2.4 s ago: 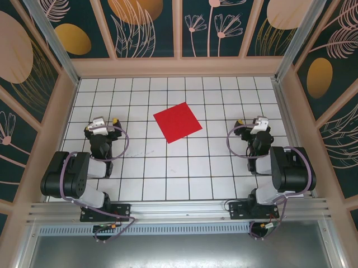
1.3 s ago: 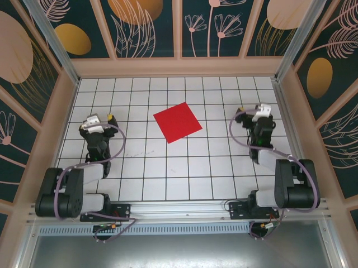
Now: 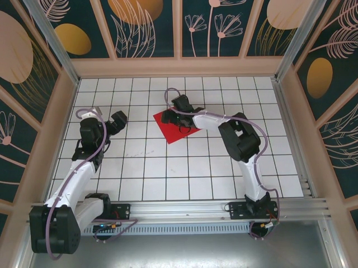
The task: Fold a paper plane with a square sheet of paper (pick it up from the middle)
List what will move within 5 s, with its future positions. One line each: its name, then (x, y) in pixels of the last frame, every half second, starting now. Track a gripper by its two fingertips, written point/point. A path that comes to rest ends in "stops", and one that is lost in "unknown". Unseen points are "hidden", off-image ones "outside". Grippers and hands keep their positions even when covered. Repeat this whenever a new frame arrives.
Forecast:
red square paper sheet: (178, 123) (180, 138) (181, 147) (189, 150) (189, 150) (189, 150) (188, 150) (188, 149) (187, 149) (186, 148) (180, 145)
robot's left gripper: (107, 122)/(122, 114) (118, 136)/(130, 127) (130, 138)/(142, 130) (137, 138)/(150, 130) (138, 135)/(150, 126) (139, 135)/(152, 126) (139, 134)/(152, 126) (139, 134)/(152, 126) (139, 135)/(152, 126) (140, 135)/(152, 127) (143, 140)/(154, 130)
robot's right gripper: (165, 119)/(179, 122) (168, 144)/(183, 146) (174, 133)/(189, 135) (187, 139)/(202, 141) (178, 141)/(197, 141) (181, 148)/(199, 147) (183, 147)/(198, 147) (179, 144)/(197, 143) (177, 152)/(195, 151) (181, 150)/(193, 150) (178, 144)/(181, 145)

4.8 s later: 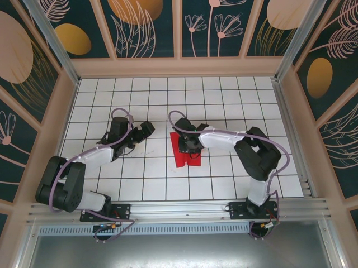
red square paper sheet: (185, 148) (174, 138) (171, 138) (170, 140) (169, 141) (171, 141) (176, 143) (174, 146) (173, 149) stops
robot's left gripper: (141, 137)/(153, 128) (148, 137)/(155, 128) (154, 139)/(158, 131) (159, 141)/(161, 136) (161, 139)/(162, 136) (162, 136)/(162, 136) (171, 136)/(171, 136) (173, 139)/(174, 139) (167, 146)/(167, 146) (165, 146)/(165, 146) (164, 146)/(164, 146)
robot's right gripper: (184, 149)/(189, 149) (174, 135)/(177, 136) (174, 140)/(177, 142) (173, 139)/(175, 142) (172, 140)/(175, 143) (174, 139)/(179, 145) (186, 135)/(195, 142) (193, 135)/(202, 142) (180, 140)/(189, 144) (175, 144)/(183, 146) (175, 146)/(182, 148)

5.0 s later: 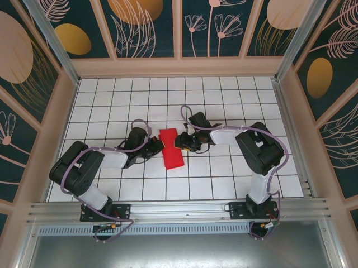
robot's left gripper: (164, 146)/(164, 146) (158, 141)/(163, 138) (151, 136)/(158, 131) (150, 137)/(158, 132) (155, 139)/(161, 135) (161, 143)/(163, 141) (164, 144)/(166, 142) stops
robot's right gripper: (175, 146)/(182, 148) (176, 147)/(182, 149) (176, 148)/(182, 149) (176, 148)/(182, 149) (176, 149)/(182, 150) (176, 149)/(182, 150) (176, 149)/(182, 150) (176, 149)/(182, 150) (176, 149)/(182, 150) (176, 145)/(183, 146) (175, 136)/(175, 136)

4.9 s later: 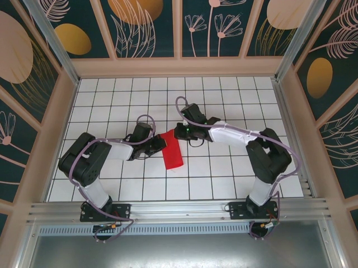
robot's right gripper: (176, 135)/(177, 135) (170, 140)/(170, 140) (171, 142)/(171, 142) (178, 142)/(179, 142) (177, 138)/(177, 138) (179, 136)/(179, 136) (175, 132)/(176, 132) (177, 130)/(177, 131) (185, 124)/(185, 124) (176, 146)/(176, 146) (176, 149)/(176, 150)

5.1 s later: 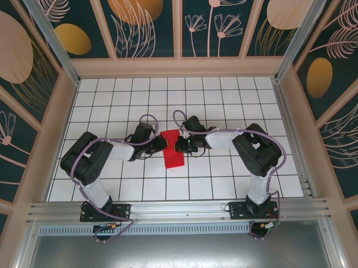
robot's left gripper: (166, 145)/(166, 144) (165, 145)/(166, 144) (165, 145)/(166, 144) (165, 145)/(166, 144) (165, 144)/(166, 144) (165, 144)/(166, 144) (165, 144)/(166, 144) (166, 144)/(166, 144) (162, 137)/(164, 136) (151, 131)/(159, 128) (150, 144)/(156, 142)
robot's right gripper: (177, 150)/(177, 150) (189, 153)/(189, 153) (173, 151)/(173, 151) (175, 155)/(175, 155) (187, 163)/(187, 163) (174, 145)/(174, 145) (176, 158)/(176, 158) (186, 166)/(186, 166) (181, 147)/(181, 147) (176, 153)/(176, 153) (168, 156)/(169, 156)

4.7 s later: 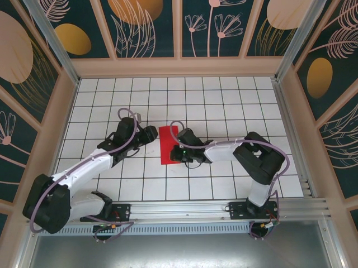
robot's left gripper: (148, 134)/(155, 131) (155, 143)/(159, 141) (160, 140)/(165, 138) (163, 142)/(166, 140) (166, 144)/(166, 143) (169, 145)/(170, 145) (168, 146)/(169, 145) (176, 154)/(177, 154) (176, 156)/(176, 156) stops
robot's right gripper: (172, 157)/(172, 157) (171, 149)/(171, 149) (179, 150)/(182, 150) (175, 155)/(178, 156) (176, 149)/(176, 149) (178, 144)/(178, 144) stops

